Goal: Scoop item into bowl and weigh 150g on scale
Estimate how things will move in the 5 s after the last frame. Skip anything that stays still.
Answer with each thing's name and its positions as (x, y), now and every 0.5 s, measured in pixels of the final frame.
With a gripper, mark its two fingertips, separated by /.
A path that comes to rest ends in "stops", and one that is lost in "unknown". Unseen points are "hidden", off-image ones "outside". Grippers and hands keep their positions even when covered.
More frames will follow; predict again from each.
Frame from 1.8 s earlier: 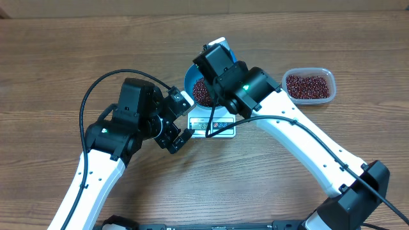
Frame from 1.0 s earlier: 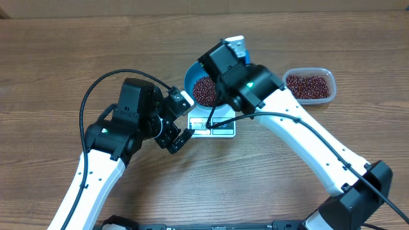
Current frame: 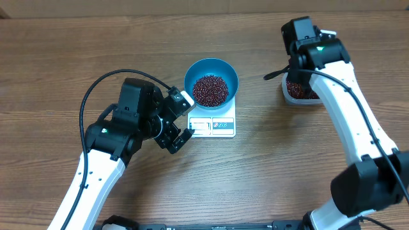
blue measuring scoop: hidden hidden hidden hidden (319, 80) (318, 82) hidden hidden hidden (303, 88) (306, 88)
robot's right gripper: (316, 76)/(316, 76) (314, 83)/(314, 83) (313, 89)/(313, 89) (310, 90)/(310, 90) (303, 95)/(303, 95) (298, 95)/(298, 95) (291, 93)/(291, 93) (291, 93)/(291, 93) (290, 90)/(290, 90) (294, 90)/(294, 90) (298, 89)/(298, 90)

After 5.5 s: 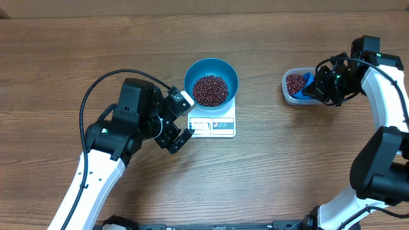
blue measuring scoop: (309, 87) (310, 87) (312, 86) (313, 86) (312, 82) (311, 76) (311, 69) (276, 66) (240, 63) (233, 63) (231, 69)
robot's right gripper: (304, 93)/(304, 93) (307, 94)/(307, 94) (315, 94)/(315, 94) (317, 93)/(317, 93) (321, 93)/(321, 93) (325, 91)/(325, 91) (321, 85)/(321, 85) (285, 78)/(285, 78) (250, 74)/(250, 74) (241, 74)/(241, 74) (238, 78)/(238, 78)

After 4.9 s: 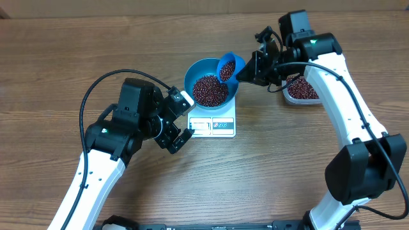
blue measuring scoop: (233, 68) (222, 74) (224, 74) (225, 73) (225, 73) (225, 73) (224, 72) (222, 73) (222, 73) hidden hidden
robot's right gripper: (239, 78)/(239, 78) (230, 84)/(230, 84) (230, 85)/(230, 85) (230, 83)/(230, 83) (230, 83)/(230, 83) (230, 83)/(230, 83) (230, 80)/(230, 80) (227, 81)/(227, 81) (229, 80)/(229, 80) (227, 82)/(227, 82) (223, 90)/(223, 90)

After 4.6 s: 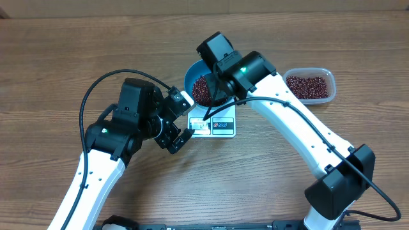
robot's right gripper: (224, 83)/(224, 83) (224, 90)/(224, 90) (227, 87)/(227, 87) (245, 72)/(245, 72) (309, 77)/(309, 77) (322, 76)/(322, 76) (312, 84)/(312, 84) (305, 84)/(305, 84) (302, 87)/(302, 87) (301, 91)/(301, 91) (298, 91)/(298, 91)

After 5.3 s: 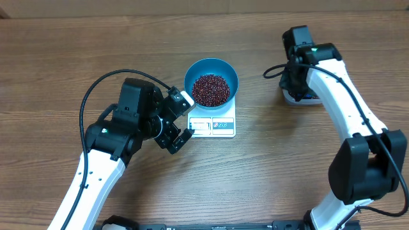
blue measuring scoop: (307, 89) (303, 89) (304, 88) (311, 87) (318, 82) (312, 70) (279, 63) (247, 61) (231, 68) stops
robot's right gripper: (301, 88)/(301, 88) (299, 87)/(299, 87) (302, 88)/(302, 88) (314, 91)/(314, 91) (325, 84)/(325, 84) (320, 78)/(320, 78) (296, 70)/(296, 70) (253, 73)/(253, 73) (239, 79)/(239, 79) (240, 78)/(240, 78) (236, 81)/(236, 81)

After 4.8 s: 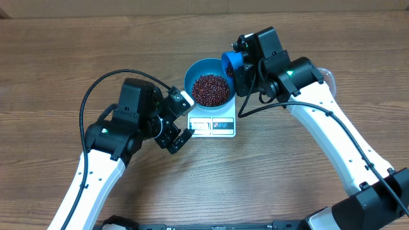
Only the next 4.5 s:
blue measuring scoop: (234, 66) (225, 68) (226, 67) (226, 67) (226, 67) (226, 67) (228, 68) hidden hidden hidden
robot's right gripper: (241, 78)/(241, 78) (232, 82)/(232, 82) stops

